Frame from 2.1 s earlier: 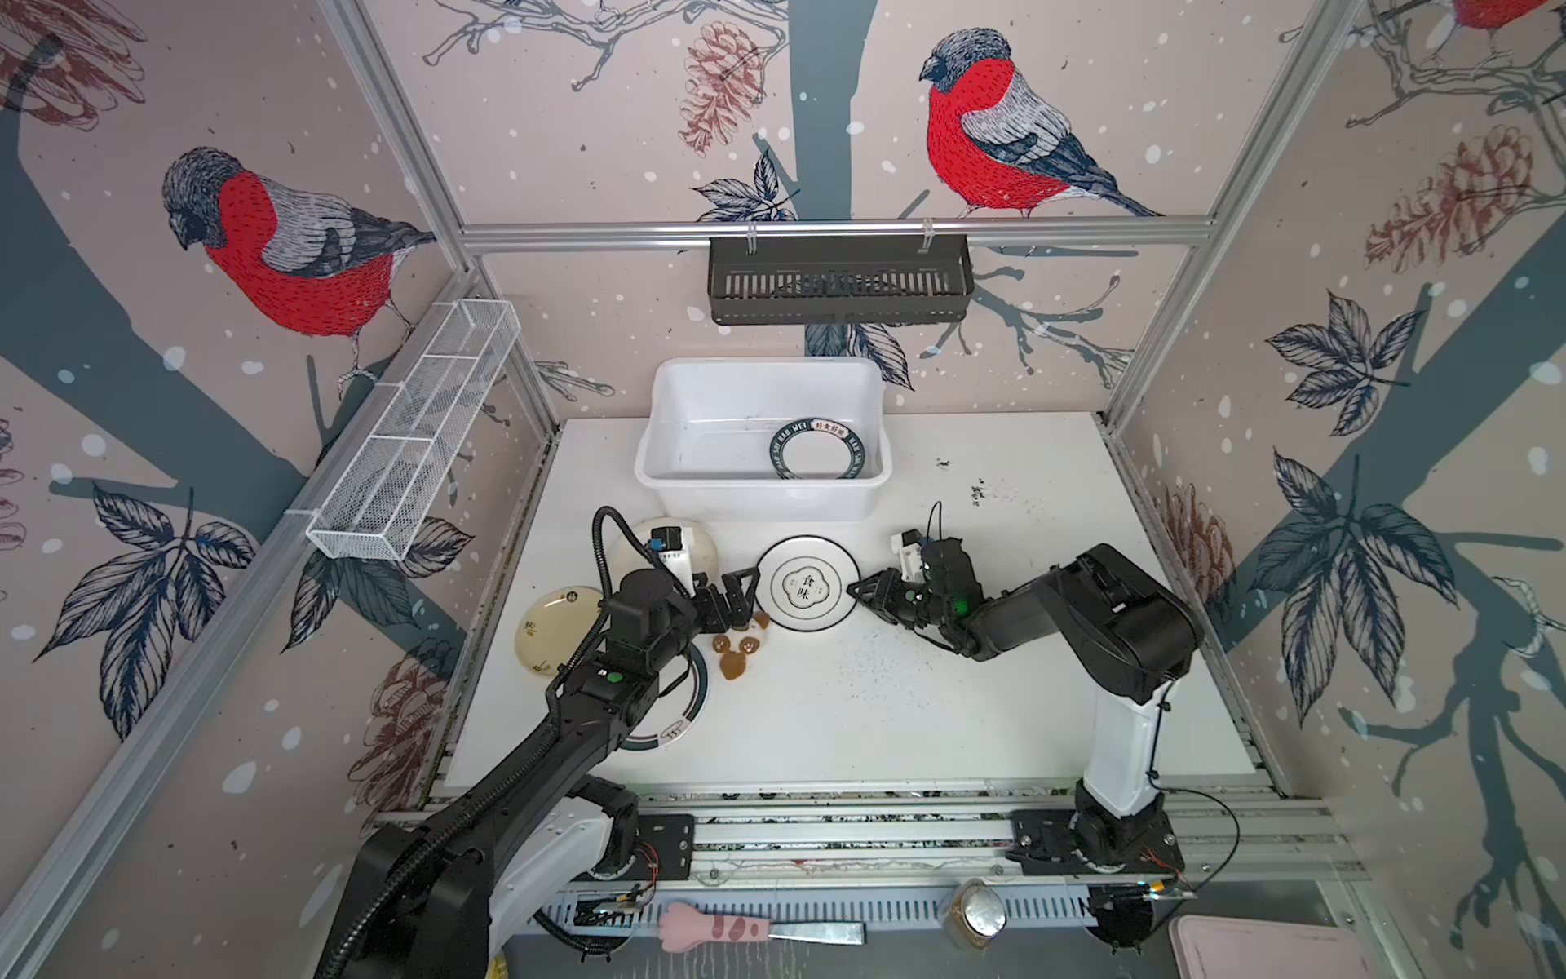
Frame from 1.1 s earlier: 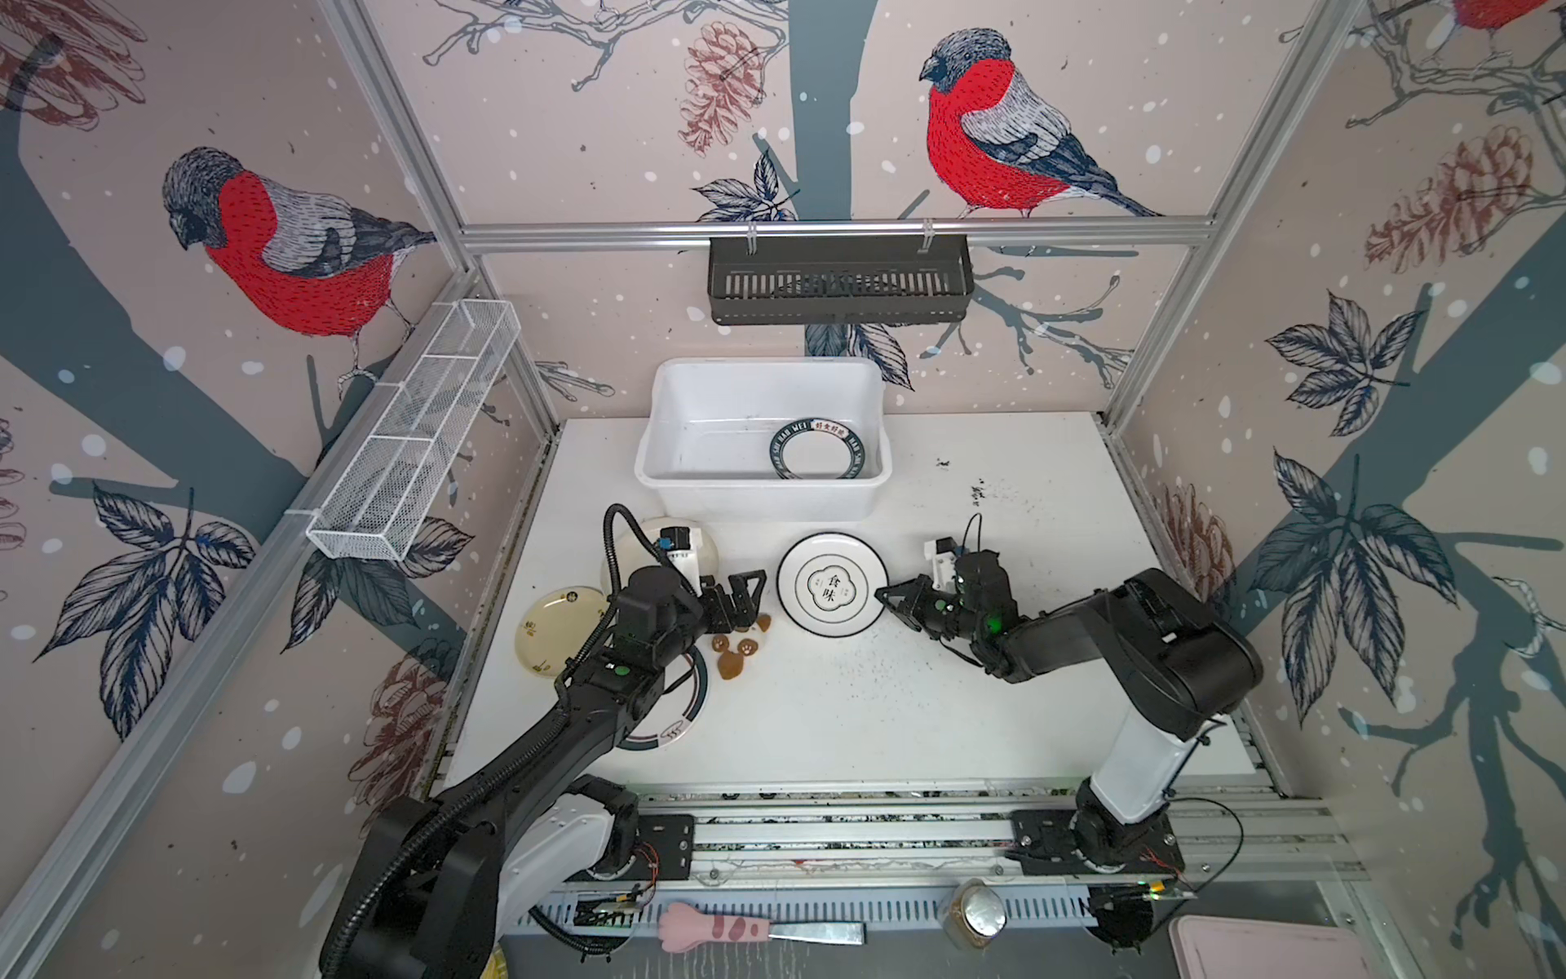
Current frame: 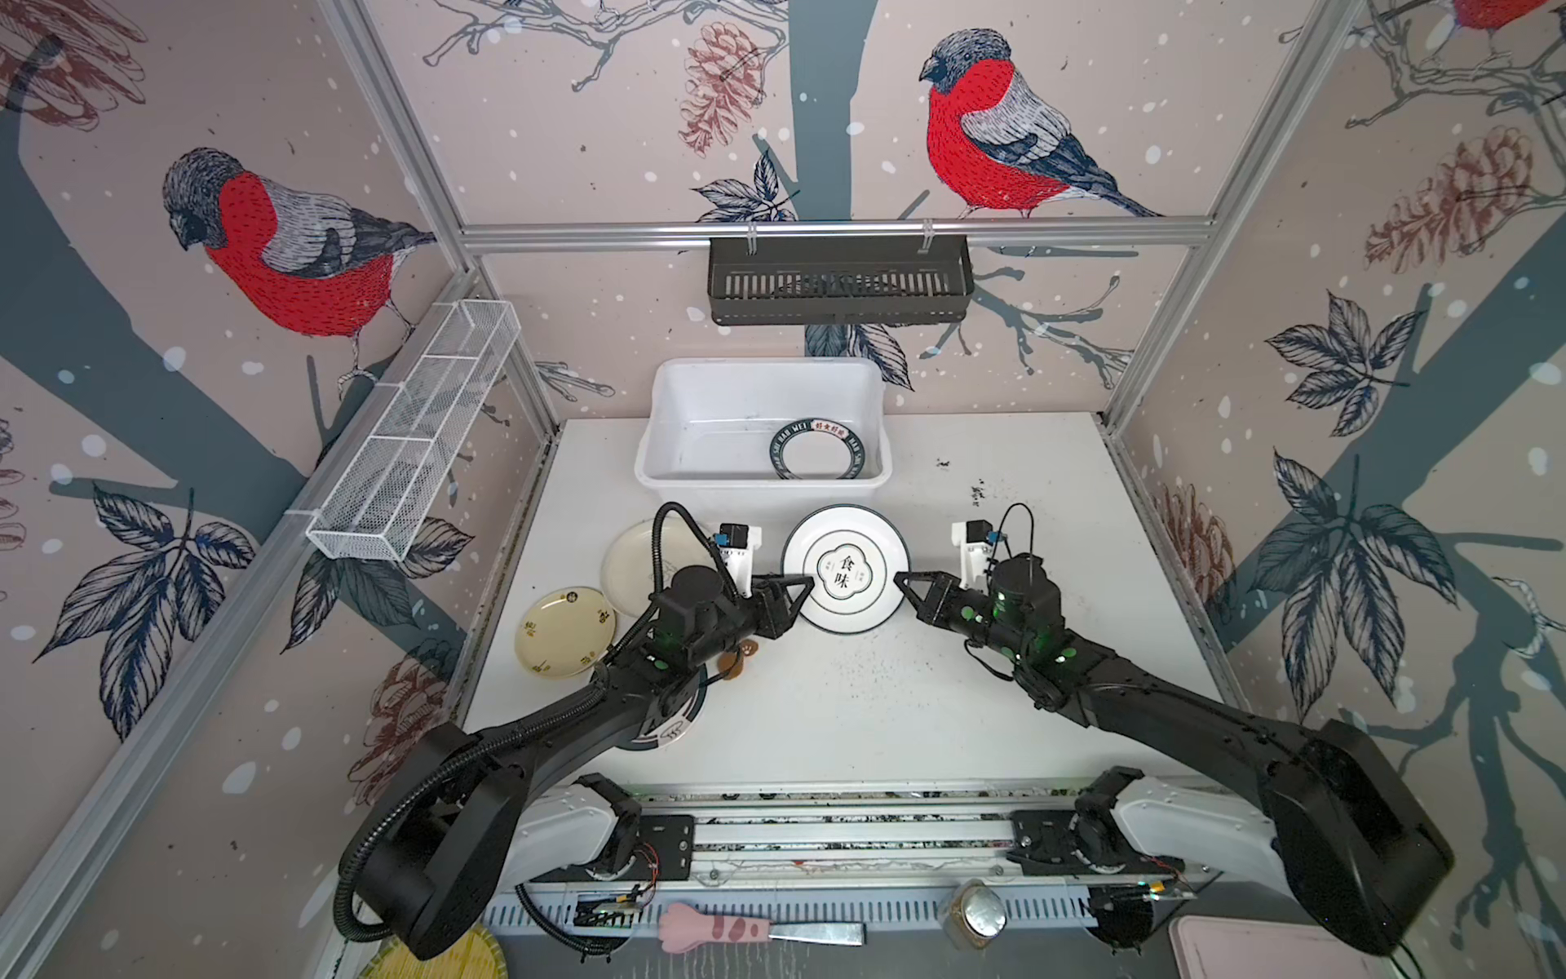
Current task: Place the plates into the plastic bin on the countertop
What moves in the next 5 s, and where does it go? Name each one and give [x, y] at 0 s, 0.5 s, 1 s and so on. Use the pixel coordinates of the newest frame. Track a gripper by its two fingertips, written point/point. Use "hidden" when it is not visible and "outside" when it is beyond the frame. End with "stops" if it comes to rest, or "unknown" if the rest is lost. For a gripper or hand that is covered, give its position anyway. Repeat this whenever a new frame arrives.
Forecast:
white plate with thin black rim: [844, 570] [854, 573] [860, 568] [852, 527] [836, 464] [830, 436] [827, 424] [825, 431] [823, 438] stops
robot's left gripper: [794, 579]/[813, 582] [806, 570]/[808, 570] [809, 574]/[812, 575] [804, 529]/[807, 529] [790, 466]/[793, 466] [791, 418]/[793, 418] [794, 431]/[797, 430] [793, 435]/[795, 434] [788, 449]/[803, 446] [780, 443]/[827, 437] [779, 441]/[827, 435]
robot's right gripper: [896, 577]/[897, 578] [902, 580]/[904, 580] [887, 575]/[916, 584] [907, 559]/[947, 566] [940, 553]/[981, 558] [961, 535]/[1006, 539] [966, 540]/[1012, 547] [971, 545]/[1018, 554] [977, 550]/[1024, 561] [982, 558]/[1028, 570] [983, 562]/[1028, 575]

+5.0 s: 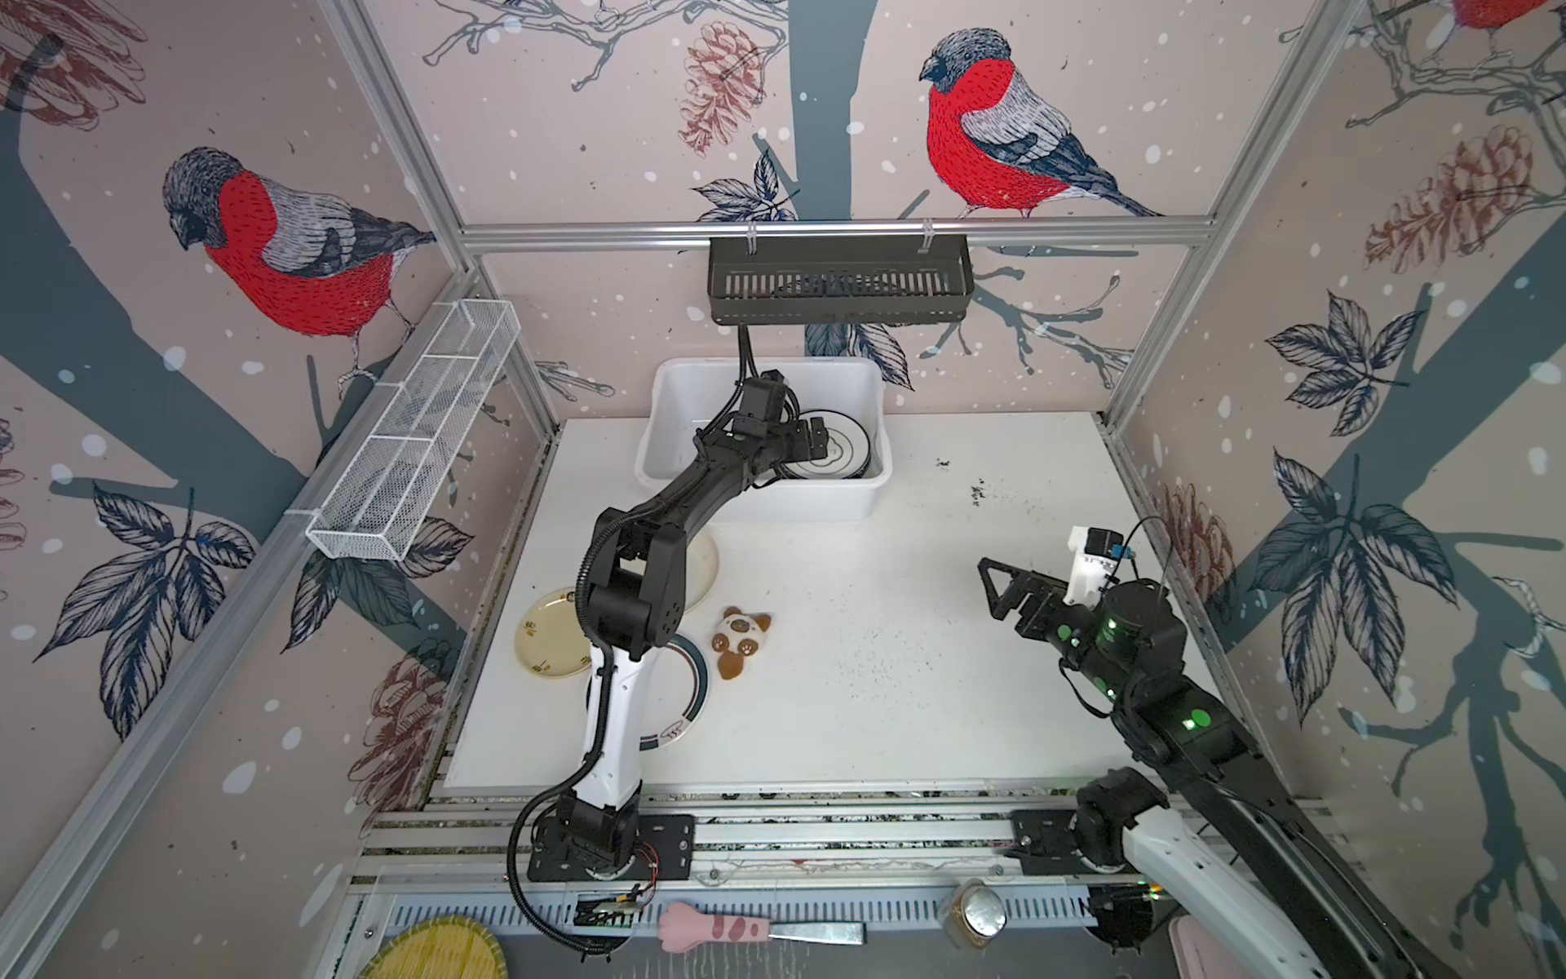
white plate with green and red rim: [646, 690] [646, 690] [646, 690] [646, 690] [646, 690] [646, 690] [646, 690] [649, 686] [667, 671] [684, 675] [688, 676]
robot's left gripper: [779, 441]/[827, 435] [768, 443]/[819, 438] [736, 468]/[792, 464] [661, 559]/[722, 543] [615, 641]/[667, 609] [604, 679]/[661, 639] [641, 668]/[694, 632] [673, 650]/[718, 623] [715, 635]/[758, 613] [694, 620]/[741, 594] [631, 617]/[685, 583]
robot's right gripper: [983, 562]/[1028, 575] [980, 567]/[1025, 579] [959, 565]/[1001, 573] [882, 572]/[924, 569] [867, 563]/[907, 555] [882, 561]/[920, 553] [882, 562]/[921, 553] [880, 564]/[917, 558] [886, 560]/[924, 555] [880, 570]/[917, 563] [812, 650]/[835, 634]

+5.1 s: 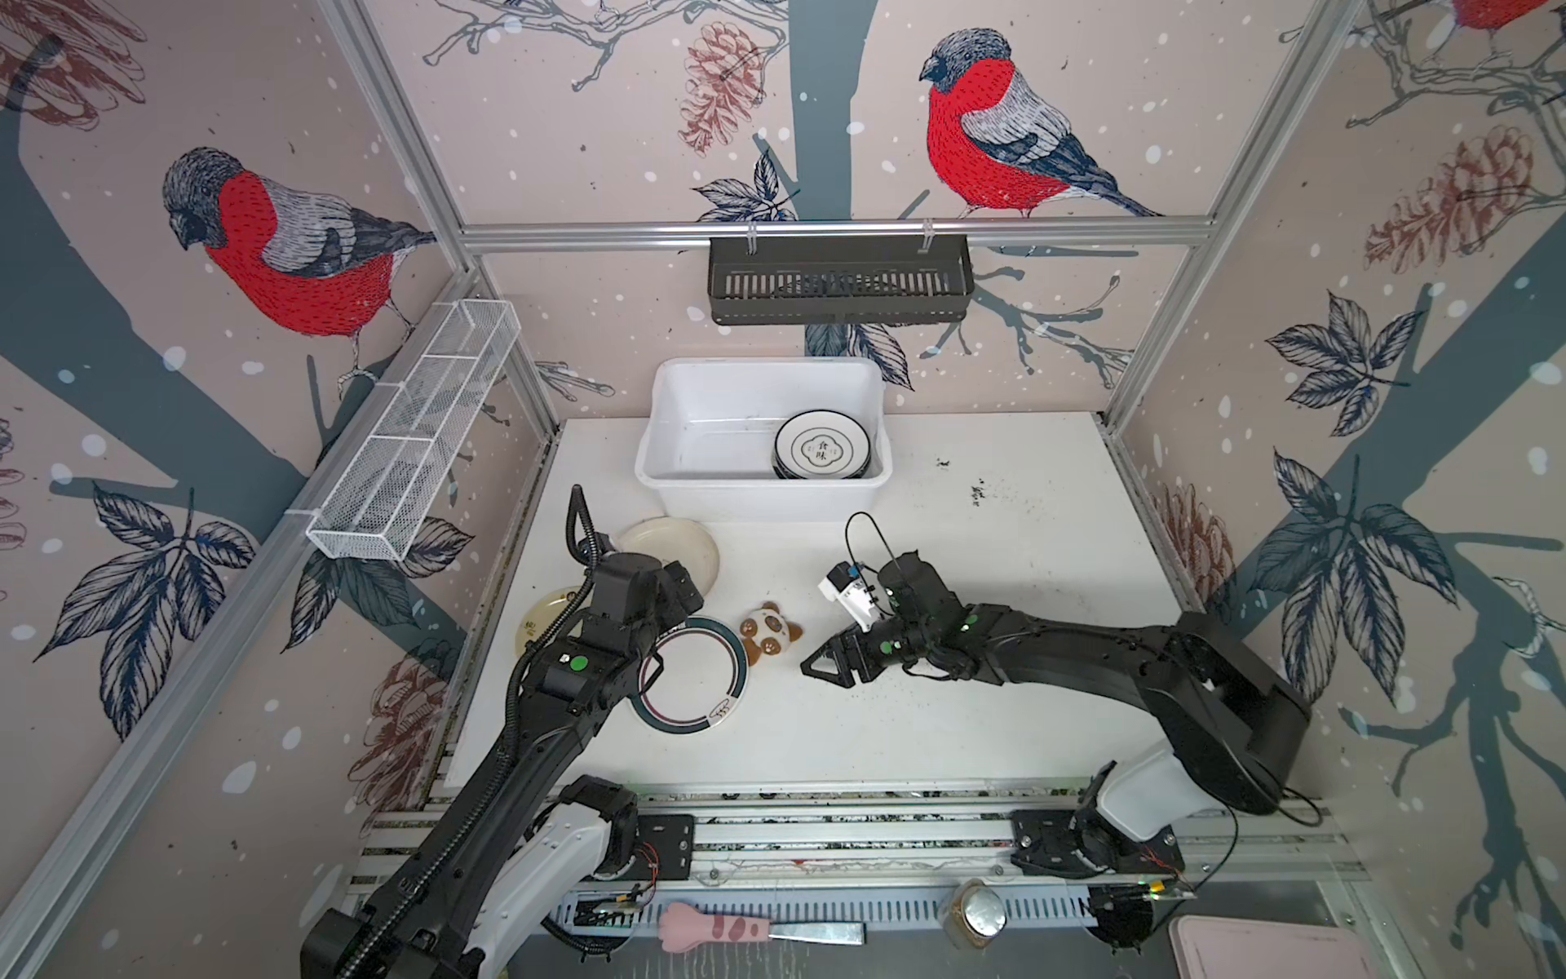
robot's right gripper: [803, 668]/[825, 653] [758, 707]/[774, 697] [743, 710]/[759, 701] [745, 687]/[764, 679] [743, 682]/[760, 674] [747, 678]/[756, 673] [748, 677]/[764, 671] [735, 682]/[751, 675] [733, 678]/[746, 673] stops

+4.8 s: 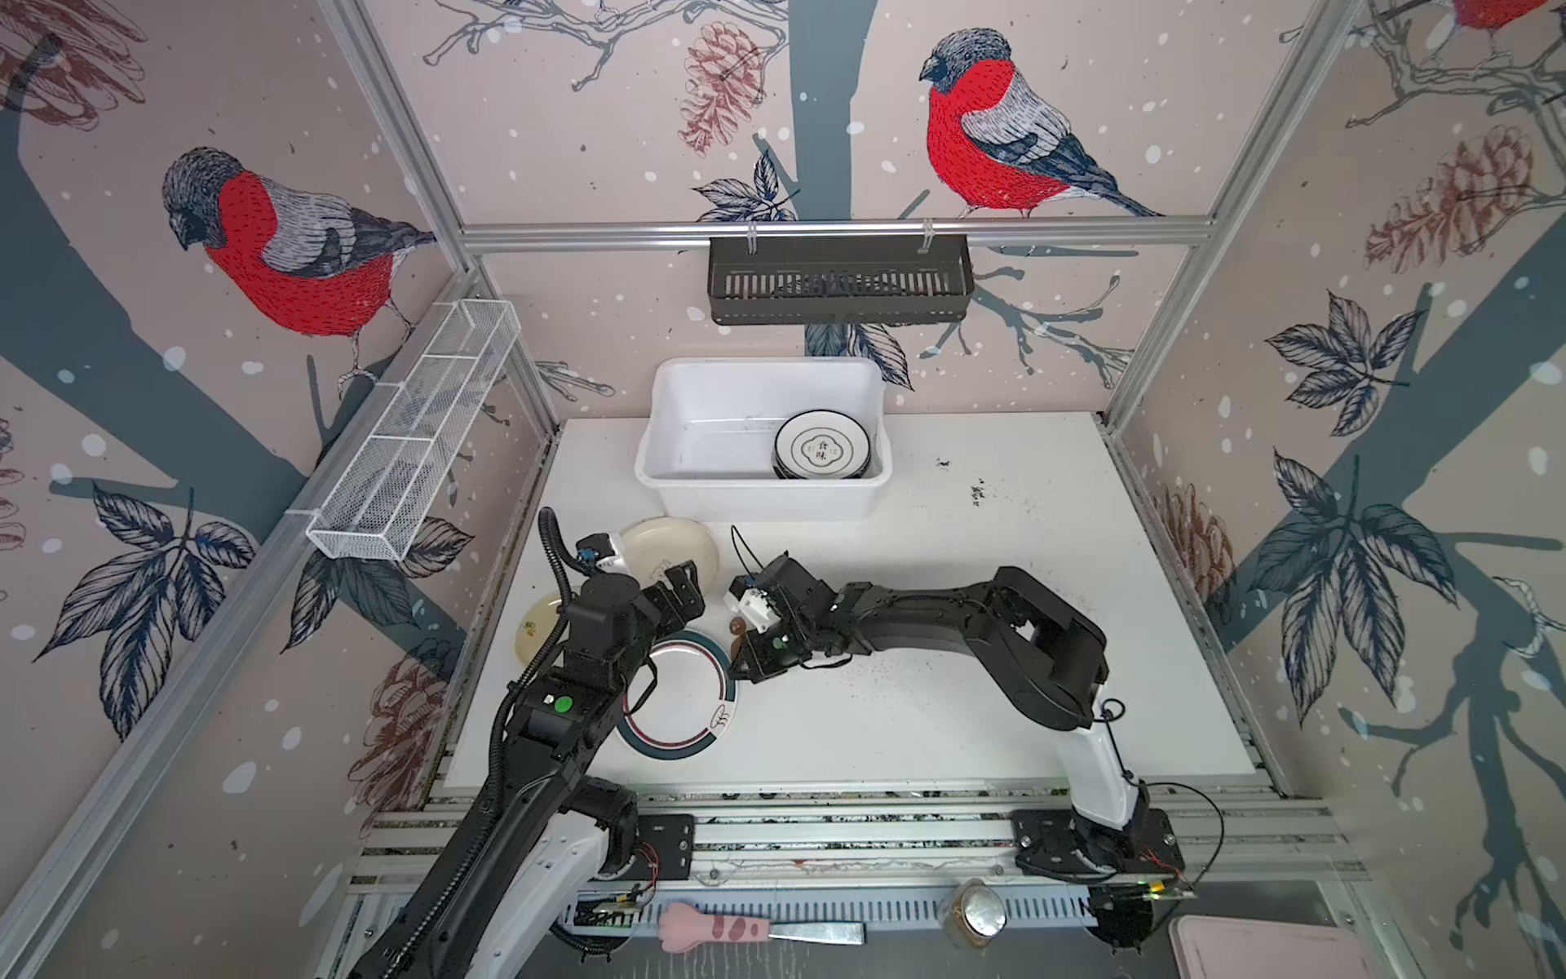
white plate with green and red rim: [673, 695] [689, 682] [723, 633] [771, 576] [803, 551] [803, 550] [806, 549] [807, 528] [791, 454] [789, 406] [809, 418]
robot's left gripper: [635, 589]/[691, 565] [636, 587]/[692, 563] [628, 576]/[686, 553] [647, 583]/[703, 564] [698, 580]/[741, 567] [730, 567]/[759, 557] [752, 554]/[766, 549] [766, 532]/[768, 531] [745, 467]/[747, 466] [751, 393]/[753, 392] [777, 412]/[779, 411]
robot's right gripper: [729, 676]/[731, 675] [741, 664]/[743, 664] [769, 617]/[771, 616] [827, 564]/[829, 564] [859, 551]/[861, 551] [864, 551]/[865, 552] [866, 554]/[868, 555] [866, 550]/[874, 552] [905, 499]/[942, 504] [960, 497]/[1005, 510] [963, 499]/[1008, 515]

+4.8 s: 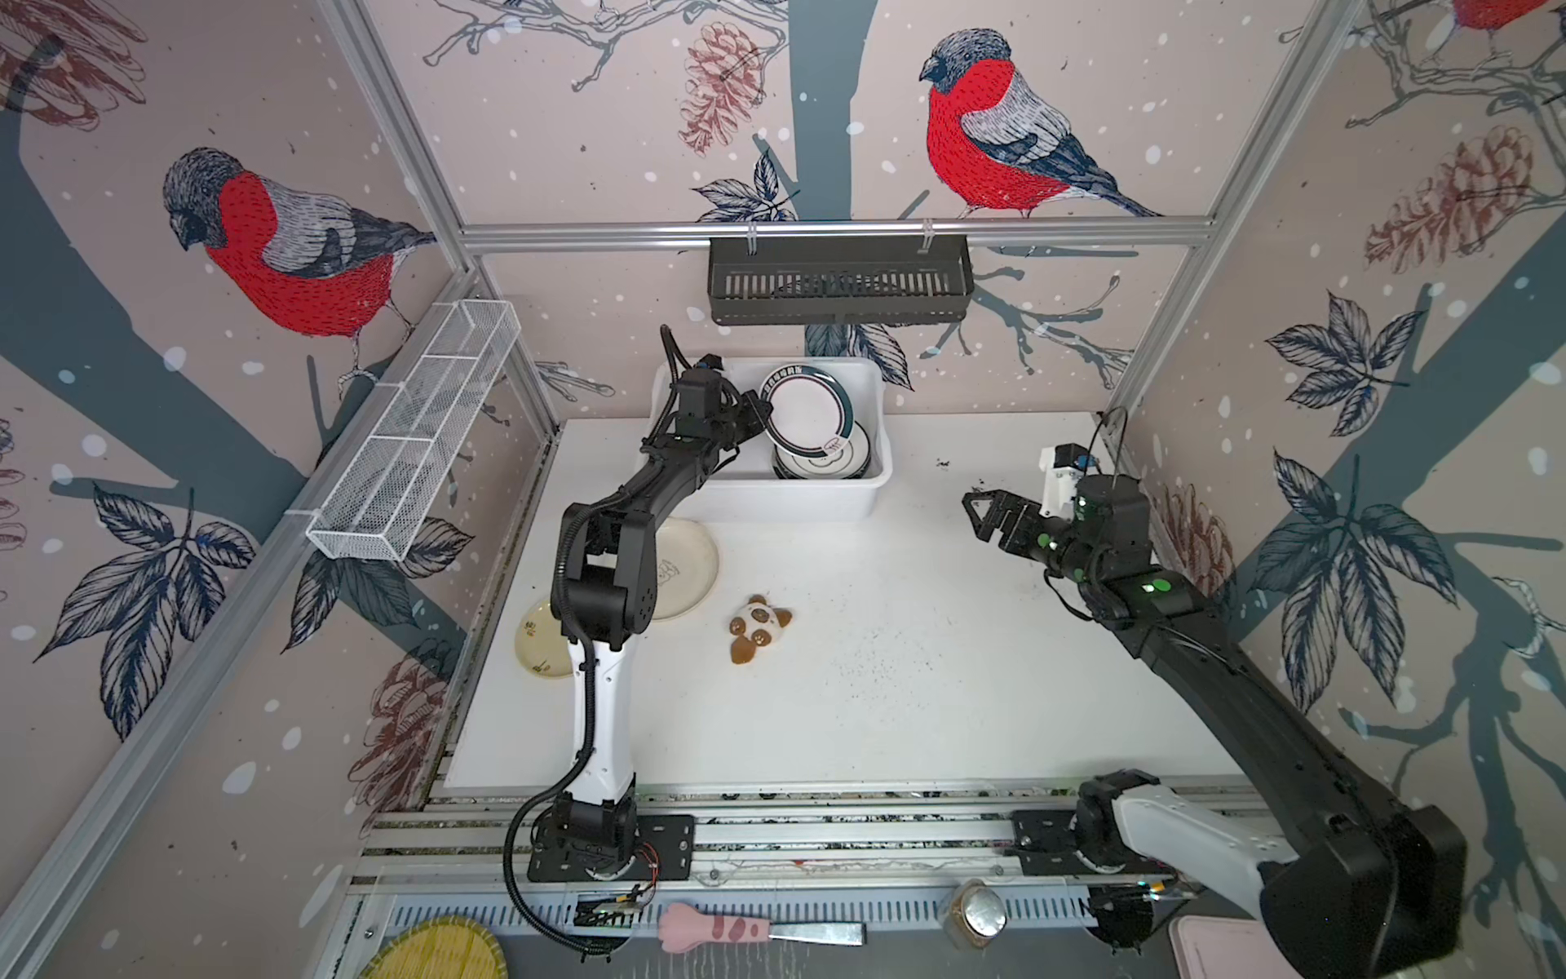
white plate with green and red rim: [805, 411] [814, 427] [819, 438] stops
robot's left gripper: [769, 405]/[771, 404] [787, 422]/[789, 421] [773, 425]/[813, 412] [774, 422]/[818, 413] [757, 428]/[804, 419] [737, 448]/[788, 440] [677, 479]/[734, 466] [632, 561]/[688, 538] [627, 576]/[683, 552] stops
robot's right gripper: [965, 498]/[1010, 513] [964, 500]/[1009, 516] [959, 504]/[1003, 520] [962, 509]/[1007, 526] [951, 510]/[998, 523] [916, 525]/[963, 533] [836, 536]/[881, 534] [744, 572]/[783, 565] [719, 567]/[747, 564] [707, 565]/[728, 562] [712, 558]/[721, 557]

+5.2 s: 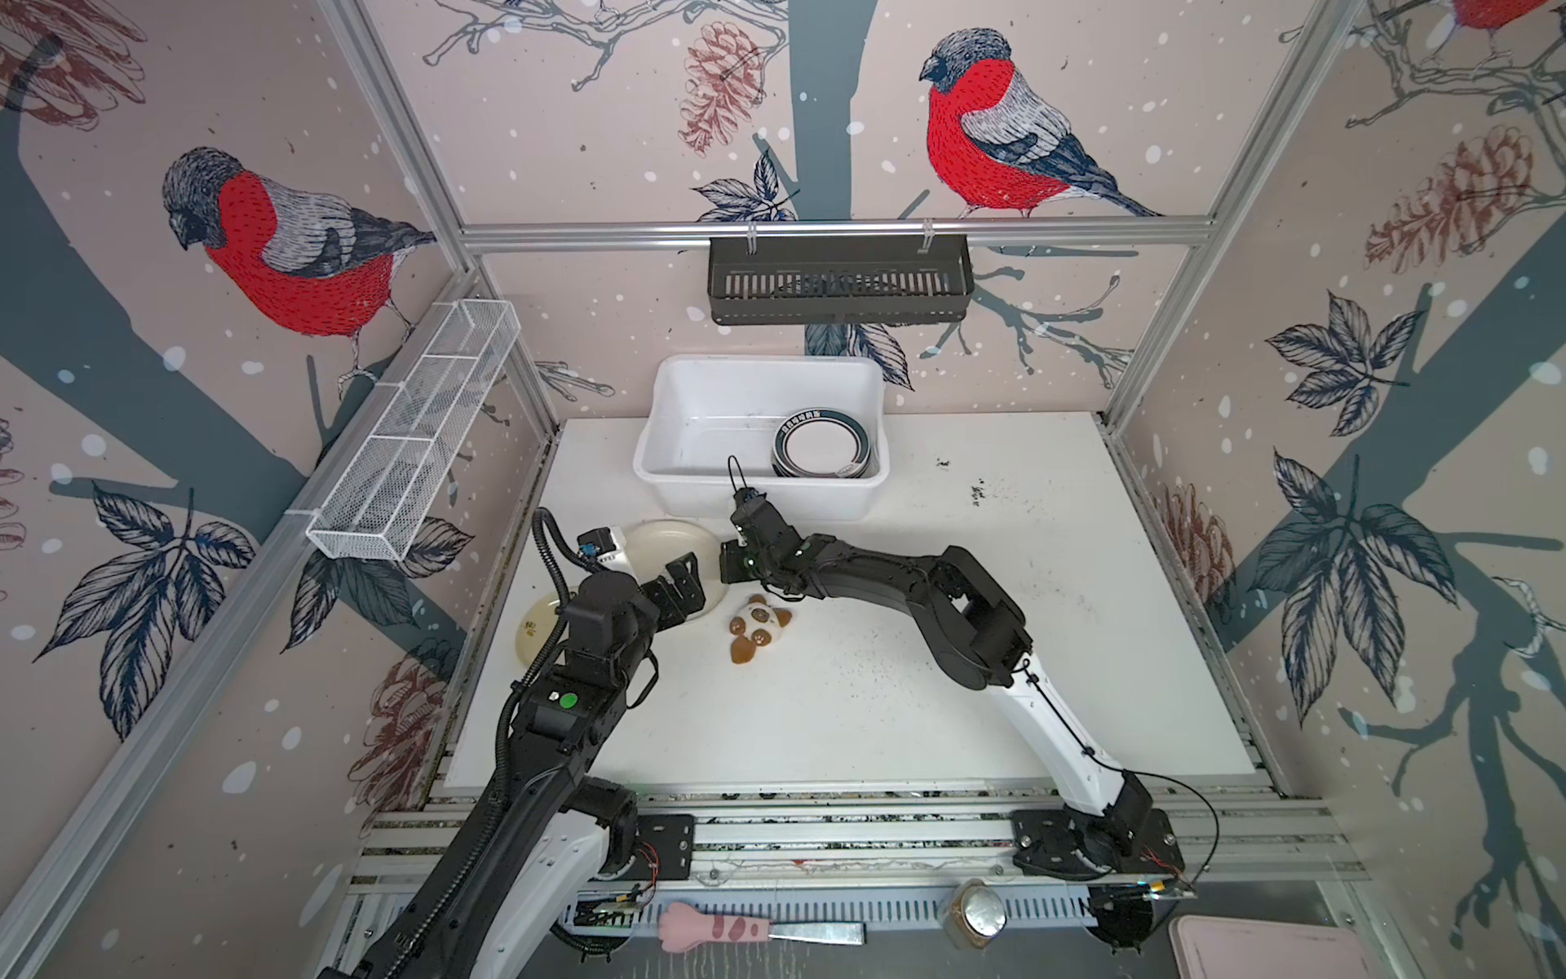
cream plate: [668, 568] [702, 575] [753, 537] [791, 517] [798, 521] [800, 516] [802, 454] [807, 419] [818, 427] stops
robot's left gripper: [636, 579]/[692, 557] [637, 576]/[693, 555] [662, 569]/[702, 556] [706, 553]/[731, 544] [730, 526]/[748, 520] [747, 508]/[751, 507] [746, 442]/[751, 441] [757, 416]/[762, 414] [777, 419]/[781, 418] [765, 428]/[812, 420] [751, 442]/[801, 434]
robot's right gripper: [718, 560]/[722, 559] [749, 559]/[752, 559] [796, 515]/[800, 515] [857, 507]/[861, 507] [860, 512]/[863, 512] [856, 509]/[867, 509] [886, 488]/[946, 494] [976, 516]/[1038, 530] [976, 526]/[1039, 541] [976, 534]/[1039, 550] [960, 532]/[1023, 542]

